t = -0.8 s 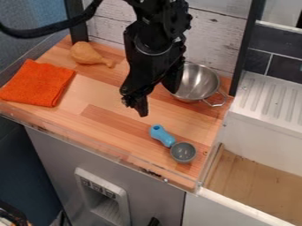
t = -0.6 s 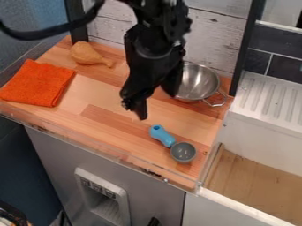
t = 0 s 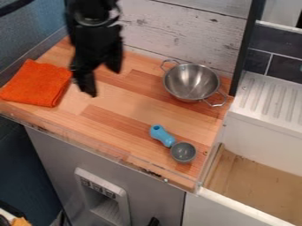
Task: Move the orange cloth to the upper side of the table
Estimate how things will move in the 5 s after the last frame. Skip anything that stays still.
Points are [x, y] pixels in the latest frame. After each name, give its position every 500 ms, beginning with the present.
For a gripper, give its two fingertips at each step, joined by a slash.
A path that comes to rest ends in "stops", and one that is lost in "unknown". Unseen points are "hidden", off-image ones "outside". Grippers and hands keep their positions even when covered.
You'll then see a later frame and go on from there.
orange cloth: [38, 84] [38, 84] [38, 84] [38, 85] [43, 89] [60, 99] [101, 107] [127, 99] [137, 85] [143, 78] [144, 75]
black robot gripper: [93, 96]/[117, 72] [50, 94]/[70, 73] [40, 96]/[57, 76] [29, 98]/[44, 79] [28, 104]/[41, 85] [45, 116]/[58, 95] [84, 122]/[99, 101] [111, 112]/[126, 93] [123, 96]/[137, 79] [129, 86]/[141, 70] [131, 71]/[143, 54]

